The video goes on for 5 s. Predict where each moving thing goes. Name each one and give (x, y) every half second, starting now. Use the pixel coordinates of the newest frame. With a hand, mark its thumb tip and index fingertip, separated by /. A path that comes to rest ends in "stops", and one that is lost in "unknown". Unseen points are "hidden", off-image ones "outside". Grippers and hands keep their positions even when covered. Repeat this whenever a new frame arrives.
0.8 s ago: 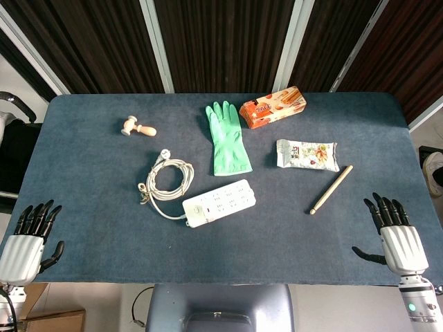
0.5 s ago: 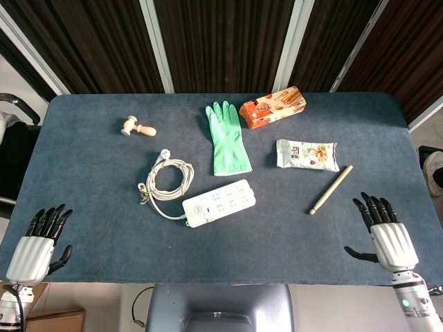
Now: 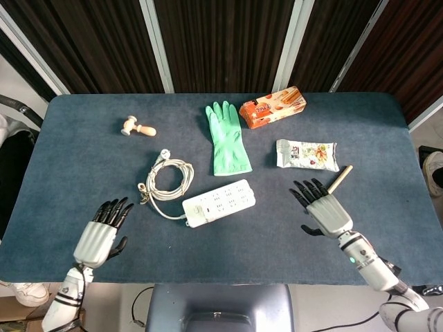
left robot hand: (126, 237)/(132, 204) (181, 230)/(183, 195) (206, 230)/(205, 197) (211, 223)/(212, 192) (212, 220)/(213, 190) (210, 219)/(213, 191) (208, 219)/(212, 195) (206, 219)/(211, 197) (204, 218)/(210, 196) (202, 219)/(207, 196) (201, 217)/(205, 193)
right robot hand: (302, 226)/(290, 190) (277, 207)/(262, 181) (279, 197)/(264, 170) (284, 195)/(271, 169) (286, 194)/(273, 168) (287, 195)/(274, 168) (284, 198)/(270, 171) (276, 201)/(260, 176) (264, 202)/(247, 179) (252, 206)/(232, 186) (246, 209)/(225, 190)

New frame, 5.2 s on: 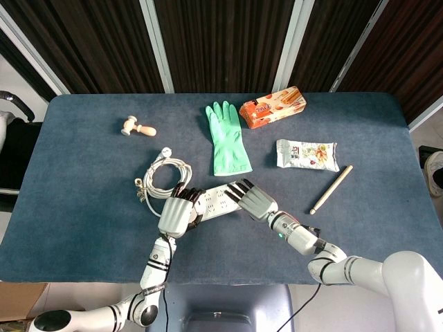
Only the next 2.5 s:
white charger plug: (197, 208) (166, 193) (127, 195) (122, 200) stops
left robot hand: (201, 215)/(204, 191) (170, 205)/(170, 177) (130, 206)/(127, 177) (127, 207)/(120, 175) (85, 216)/(74, 182) (24, 232)/(6, 196)
right robot hand: (246, 209)/(225, 192) (259, 201)/(237, 181) (273, 190)/(251, 166) (281, 189)/(261, 165) (322, 205)/(312, 170) (369, 228)/(373, 178)

